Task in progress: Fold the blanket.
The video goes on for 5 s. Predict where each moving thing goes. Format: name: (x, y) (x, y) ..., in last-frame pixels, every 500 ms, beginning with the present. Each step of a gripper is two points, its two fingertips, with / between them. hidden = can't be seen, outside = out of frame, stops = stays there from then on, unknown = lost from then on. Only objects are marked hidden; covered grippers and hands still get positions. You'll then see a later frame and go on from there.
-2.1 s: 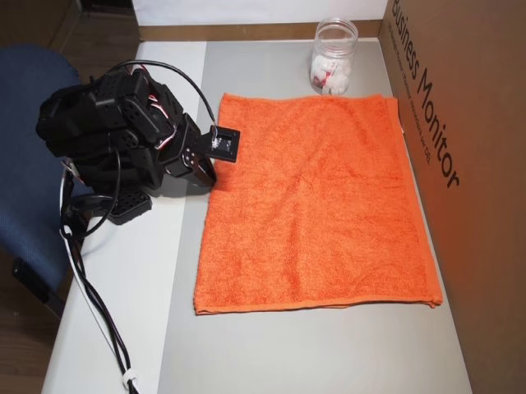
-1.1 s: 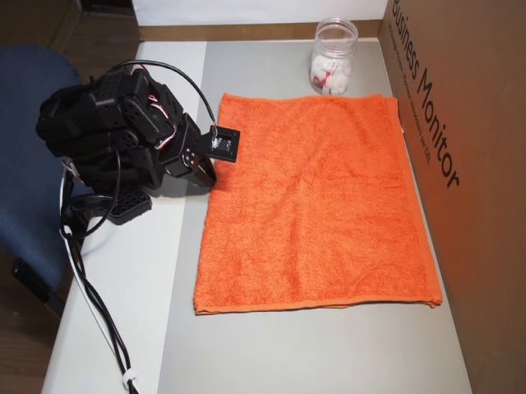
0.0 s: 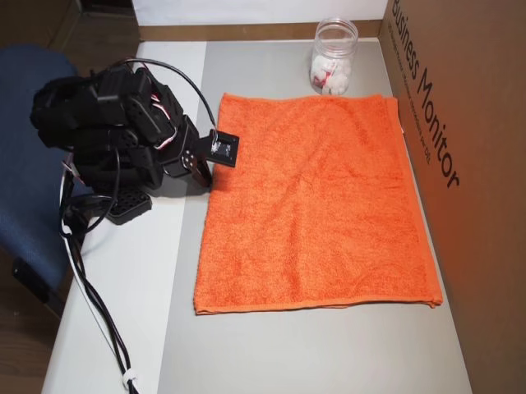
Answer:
black robot gripper: (207, 186)/(211, 182) (208, 176)/(212, 172) (221, 155)/(225, 150) (226, 155)/(232, 150) (209, 183)/(222, 179) (179, 222)/(204, 220) (149, 260)/(186, 260) (155, 283)/(192, 282) (167, 317)/(206, 305) (177, 313)/(215, 297) (183, 310)/(218, 295)

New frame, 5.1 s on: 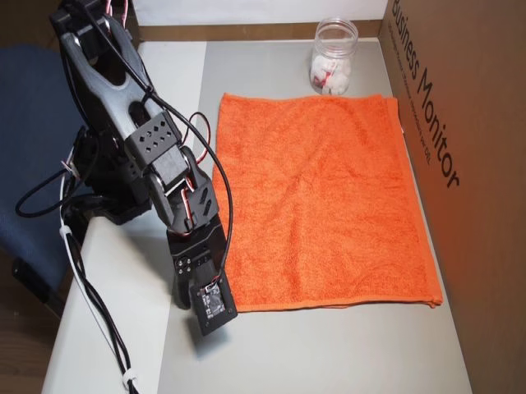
orange towel blanket: (315, 205) (315, 205) (313, 204) (312, 205) (313, 209) (320, 205) (326, 202) (330, 198) (335, 193) (339, 185) (340, 176)
black robot gripper: (184, 309)/(219, 295) (202, 306)/(216, 296) (199, 296)/(209, 289) (196, 285)/(203, 281) (203, 268)/(210, 263) (237, 235)/(244, 229) (266, 202)/(272, 191) (302, 174)/(306, 162) (331, 138)/(334, 127) (349, 98)/(351, 89) (365, 77)/(367, 69)

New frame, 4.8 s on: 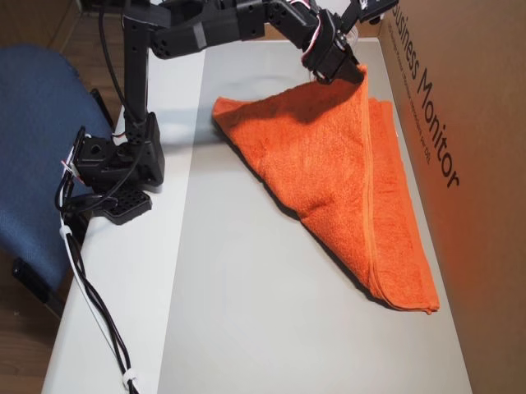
black robot gripper: (361, 80)/(362, 71) (372, 74)/(373, 67) (379, 85)/(381, 78) (378, 89)/(380, 83) (377, 94)/(378, 89) (371, 92)/(372, 87) (361, 79)/(363, 74) (340, 67)/(343, 62) (300, 58)/(304, 53) (259, 49)/(270, 44) (234, 57)/(247, 53)

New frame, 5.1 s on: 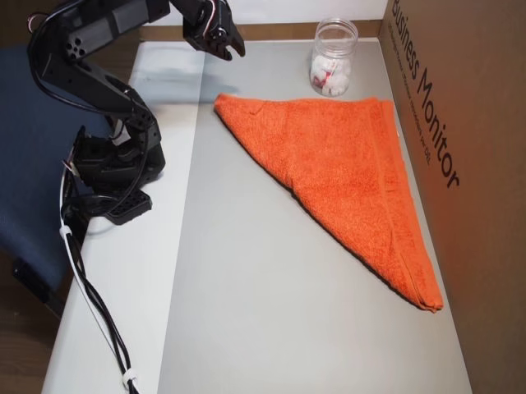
orange towel blanket: (343, 179) (343, 179) (343, 179) (343, 179) (343, 179) (343, 179) (343, 179) (343, 179) (342, 178) (334, 172) (328, 168)
black robot gripper: (230, 59)/(243, 55) (219, 75)/(239, 68) (202, 91)/(223, 91) (202, 97)/(223, 99) (206, 101)/(226, 102) (210, 104)/(228, 101) (212, 106)/(227, 101) (213, 103)/(226, 100) (213, 102)/(222, 99) (207, 96)/(214, 94) (205, 83)/(211, 81)

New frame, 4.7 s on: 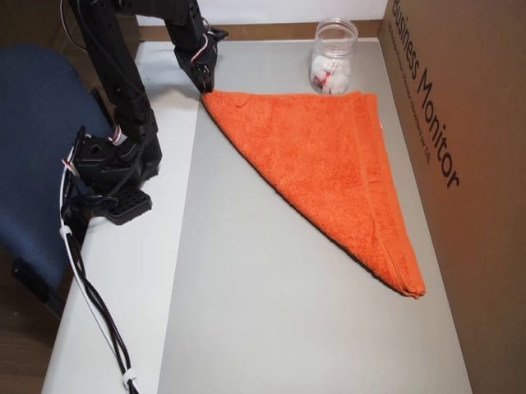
orange towel blanket: (329, 169) (328, 167) (330, 166) (331, 165) (336, 169) (342, 177) (345, 184) (348, 187) stops
black robot gripper: (204, 93)/(210, 91) (206, 76)/(212, 74) (235, 53)/(240, 49) (264, 30)/(269, 25) (299, 37)/(304, 31) (339, 68)/(344, 62) (378, 120)/(382, 113) (407, 182)/(411, 174) (403, 220)/(407, 212) (395, 254)/(400, 242) (379, 268)/(382, 240)

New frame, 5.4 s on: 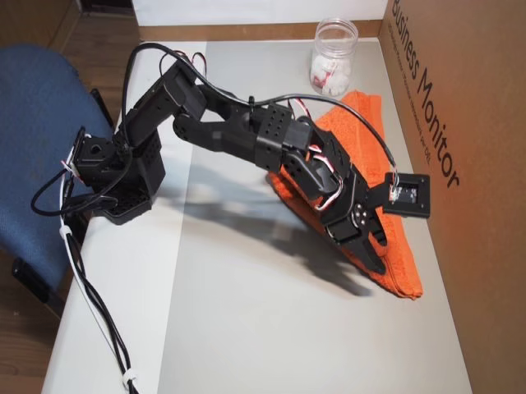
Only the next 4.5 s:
orange towel blanket: (348, 190) (348, 190) (348, 190) (347, 180) (343, 172) (339, 172) (338, 178) (335, 186) stops
black robot gripper: (384, 273)/(386, 245) (379, 263)/(380, 236) (365, 264)/(370, 239) (362, 250)/(367, 229) (355, 235)/(360, 218) (348, 230)/(353, 211) (345, 232)/(350, 214) (335, 245)/(340, 226) (329, 247)/(335, 228) (323, 236)/(330, 221)

